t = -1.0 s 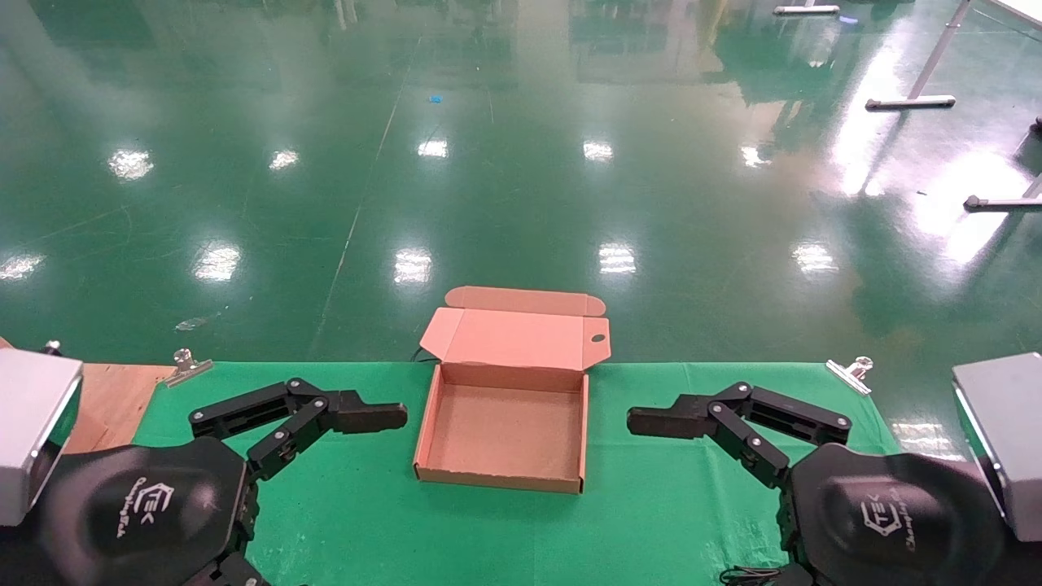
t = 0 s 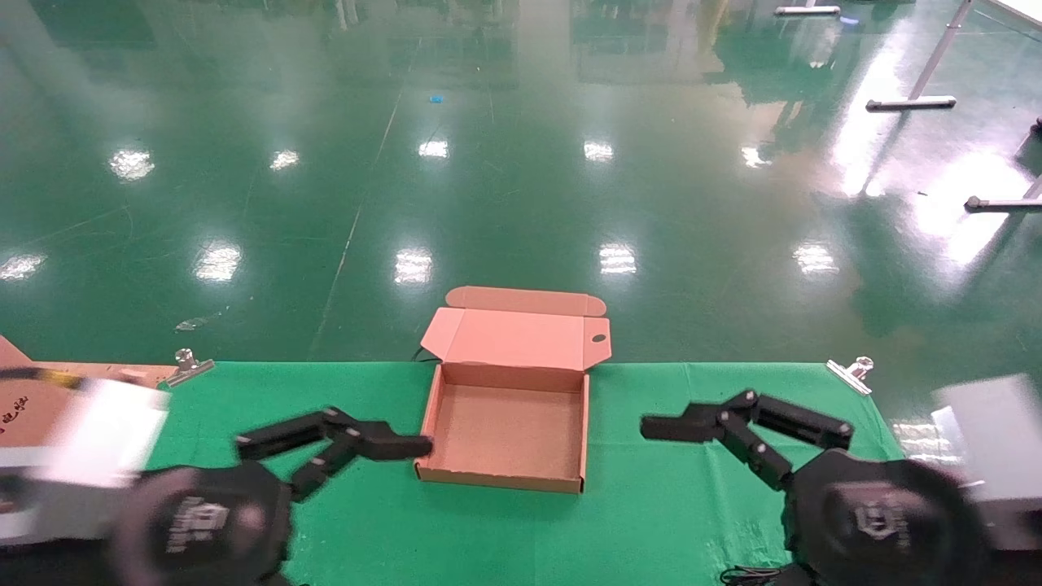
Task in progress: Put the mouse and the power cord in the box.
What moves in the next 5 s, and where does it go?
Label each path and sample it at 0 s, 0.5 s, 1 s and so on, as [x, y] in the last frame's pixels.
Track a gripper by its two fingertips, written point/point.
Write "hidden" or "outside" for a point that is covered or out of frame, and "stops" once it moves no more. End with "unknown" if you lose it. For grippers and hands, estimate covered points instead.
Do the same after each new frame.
black wired mouse: [879, 579] [879, 579] [879, 579] [879, 579] [879, 579] [879, 579] [879, 579] [884, 583] [762, 486] [640, 390] [565, 317]
robot's left gripper: outside/[424, 475] outside/[383, 542] outside/[262, 572] outside/[258, 569] outside/[264, 574] outside/[261, 577] outside outside [278, 537]/[283, 518] [373, 369]/[375, 353] [407, 289]/[408, 274]
robot's right gripper: outside/[644, 481] outside/[678, 515] outside/[730, 533] outside/[753, 548] outside/[759, 545] outside/[758, 551] outside/[763, 576] outside [746, 522]/[743, 517] [631, 374]/[630, 369] [555, 317]/[554, 312]

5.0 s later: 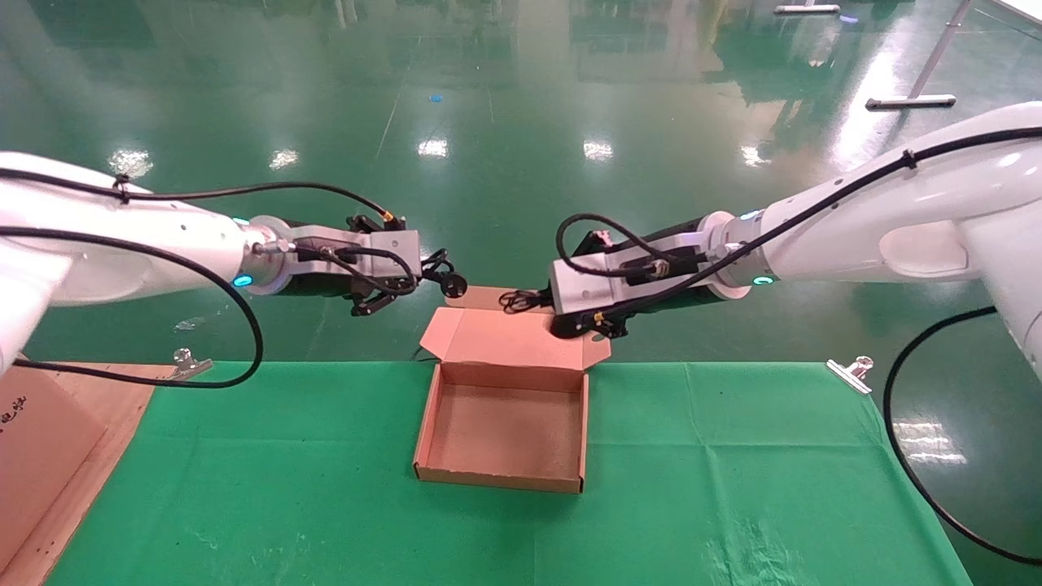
black wired mouse: [565, 317] [617, 328] [607, 314] [606, 315] [596, 334] [552, 371] [502, 409] [503, 433] [519, 441] stops
black bundled power cord: [410, 265] [424, 287] [453, 332] [495, 380] [498, 389] stops
robot's left gripper: [407, 289]/[408, 274] [422, 301]/[422, 286] [462, 325]/[459, 312] [491, 382]/[490, 368] [496, 389]/[495, 371] [455, 375]/[446, 341] [343, 372]/[321, 324] [303, 377]/[274, 327] [304, 379]/[275, 329] [308, 377]/[278, 328] [345, 358]/[311, 308]
robot's right gripper: [555, 317]/[554, 312] [565, 297]/[564, 292] [567, 292]/[566, 287] [575, 297]/[574, 292] [570, 305]/[569, 301] [517, 347]/[516, 342] [462, 374]/[461, 369] [464, 411]/[463, 406] [484, 426]/[482, 420] [482, 437]/[478, 416] [474, 484]/[477, 433]

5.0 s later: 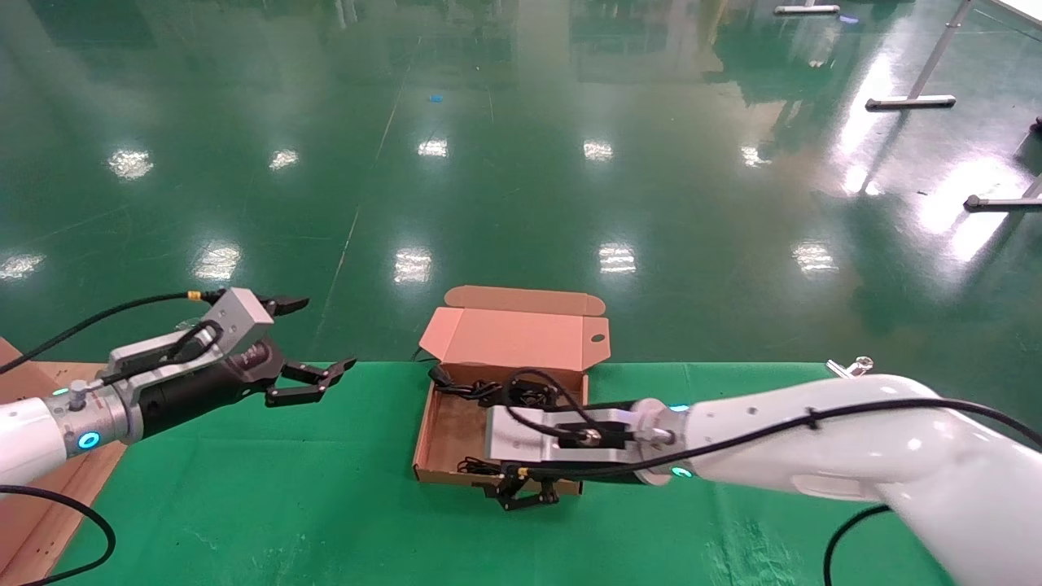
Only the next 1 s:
robot's left gripper: [345, 358]/[311, 308] [378, 345]/[343, 289] [396, 376]/[367, 301]
robot's right gripper: [474, 484]/[477, 433] [481, 504]/[498, 429] [526, 516]/[547, 422]

